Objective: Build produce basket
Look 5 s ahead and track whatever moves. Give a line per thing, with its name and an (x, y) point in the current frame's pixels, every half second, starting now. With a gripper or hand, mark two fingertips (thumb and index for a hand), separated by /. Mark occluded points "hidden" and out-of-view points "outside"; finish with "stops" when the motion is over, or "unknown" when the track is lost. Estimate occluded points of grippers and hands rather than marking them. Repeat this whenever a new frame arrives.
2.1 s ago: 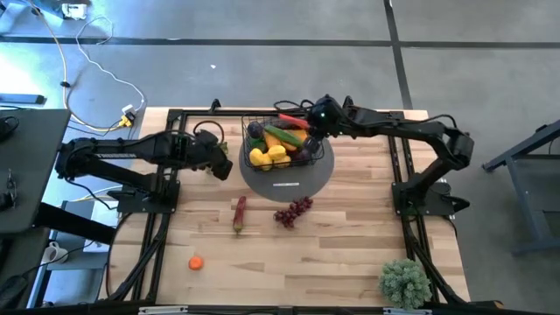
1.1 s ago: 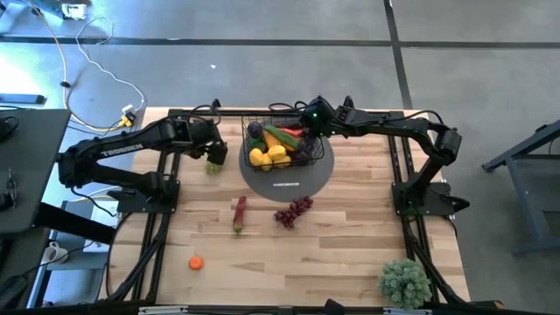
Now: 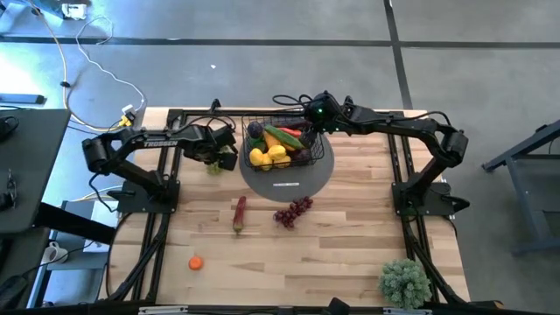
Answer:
green grape bunch: (214, 165) (216, 165) (219, 156) (230, 136) (247, 114) (267, 122) (270, 134) (268, 138) (266, 141) stops
robot's left gripper: (209, 160)/(222, 164) (210, 161)/(222, 165) (216, 158)/(219, 159) (221, 137)/(223, 138) (240, 122)/(242, 123) (260, 131)/(263, 132) (262, 141)/(264, 141) (257, 140)/(262, 142) (257, 142)/(265, 144) (256, 140)/(264, 142) (254, 132)/(261, 136)
robot's right gripper: (298, 129)/(304, 120) (298, 129)/(304, 120) (298, 129)/(304, 120) (298, 129)/(305, 120) (301, 124)/(307, 115) (305, 115)/(313, 108) (305, 116)/(313, 109) (307, 119)/(315, 111) (308, 120)/(316, 112) (309, 121)/(316, 114) (301, 136)/(305, 127)

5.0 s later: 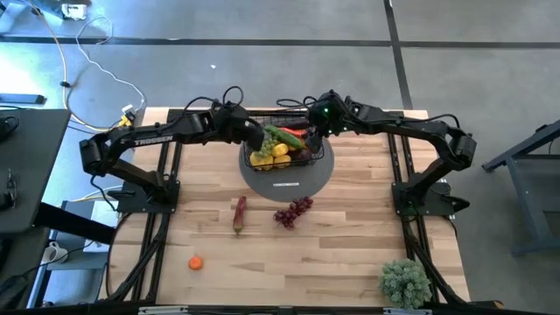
red grape bunch: (293, 212) (293, 212) (293, 212) (293, 212) (293, 212) (293, 212) (292, 211) (287, 201) (287, 173) (297, 132) (302, 114)
robot's left gripper: (254, 132)/(261, 136) (236, 135)/(243, 140) (223, 147)/(230, 154) (221, 160)/(227, 168) stops
robot's right gripper: (301, 136)/(305, 127) (290, 153)/(293, 141) (295, 189)/(293, 174) (296, 213)/(291, 199) (293, 219)/(287, 205) (294, 220)/(291, 209) (293, 217)/(293, 217) (287, 211)/(287, 211) (279, 179)/(279, 179) (296, 125)/(296, 125) (301, 120)/(301, 120)

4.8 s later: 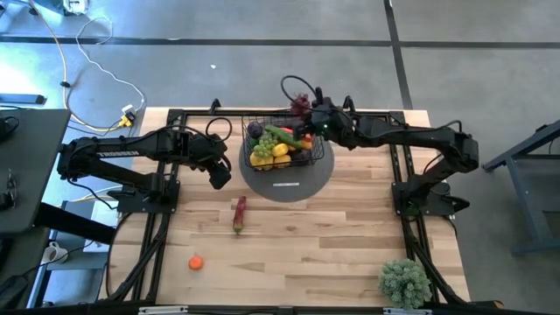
red grape bunch: (303, 108) (300, 123) (299, 136) stops
robot's left gripper: (220, 160)/(226, 168) (220, 160)/(226, 168) (220, 160)/(227, 168) (220, 161)/(227, 169) (218, 162)/(229, 168) (218, 177)/(229, 181) (226, 187)/(237, 192) (229, 207)/(241, 212) (234, 212)/(246, 216) (234, 213)/(246, 217) (238, 216)/(243, 218)
robot's right gripper: (301, 115)/(301, 115) (299, 128)/(299, 128) (299, 134)/(299, 134) (299, 133)/(303, 131) (302, 122)/(309, 118) (304, 112)/(311, 108) (299, 124)/(306, 120) (303, 139)/(308, 134) (303, 145)/(308, 140) stops

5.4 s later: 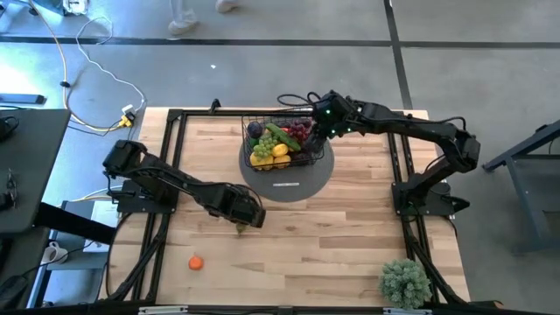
dark red long pepper: (242, 214) (255, 186) (261, 143) (268, 130) (274, 125) (276, 129) stops
human hand: outside outside outside outside (227, 305)/(221, 298) (227, 302)/(223, 294) (216, 308)/(213, 302) (209, 312)/(207, 306) outside outside outside
robot's left gripper: (243, 216)/(247, 217) (256, 189)/(260, 190) (260, 145)/(263, 148) (264, 116)/(265, 121) (269, 123)/(269, 128) (271, 123)/(271, 131) (266, 116)/(267, 127) (257, 117)/(260, 129) (239, 147)/(245, 157) (225, 190)/(230, 200) (202, 223)/(208, 233)
robot's right gripper: (307, 136)/(312, 130) (307, 132)/(311, 126) (306, 130)/(312, 126) (310, 130)/(317, 128) (311, 138)/(319, 137) (311, 140)/(319, 139) (312, 140)/(320, 139) (311, 143)/(319, 141) (308, 150)/(317, 146) (305, 161)/(314, 153) (304, 167)/(313, 158)

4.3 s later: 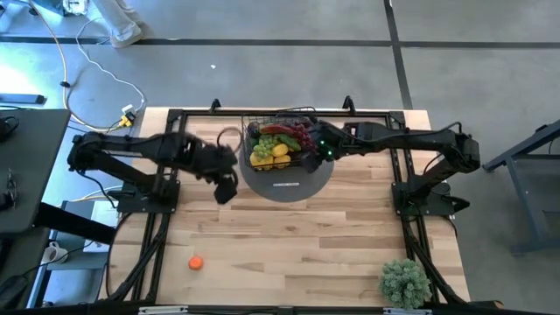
robot's left gripper: (232, 172)/(237, 183) (211, 212)/(217, 222) (186, 235)/(193, 245) (186, 250)/(196, 256) (191, 257)/(196, 268) (193, 257)/(193, 270) (194, 256)/(193, 269) (196, 261)/(195, 274) (197, 261)/(197, 272) (207, 256)/(208, 264) (231, 219)/(233, 227)
robot's right gripper: (305, 158)/(315, 151) (304, 165)/(313, 156) (305, 168)/(312, 159) (305, 168)/(312, 159) (305, 168)/(312, 158) (305, 169)/(313, 159) (306, 169)/(313, 159) (306, 169)/(313, 159) (307, 170)/(315, 161) (305, 170)/(312, 161) (301, 160)/(310, 152)

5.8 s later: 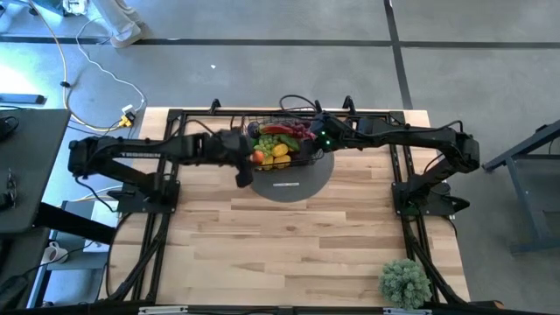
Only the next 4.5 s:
small orange fruit: (256, 157) (265, 151) (270, 153) (279, 158) stops
robot's left gripper: (259, 155)/(261, 163) (268, 149)/(269, 156) (272, 149)/(274, 159) (271, 145)/(274, 157) (270, 128)/(273, 141) (256, 111)/(260, 124) (248, 110)/(253, 123) (248, 110)/(253, 123) (248, 111)/(252, 125) (242, 111)/(247, 124)
robot's right gripper: (303, 145)/(314, 141) (304, 140)/(316, 138) (305, 138)/(317, 136) (309, 132)/(321, 130) (313, 131)/(326, 130) (317, 135)/(324, 134) (318, 141)/(319, 141) (319, 143)/(320, 143) (315, 141)/(322, 141) (314, 133)/(323, 133)

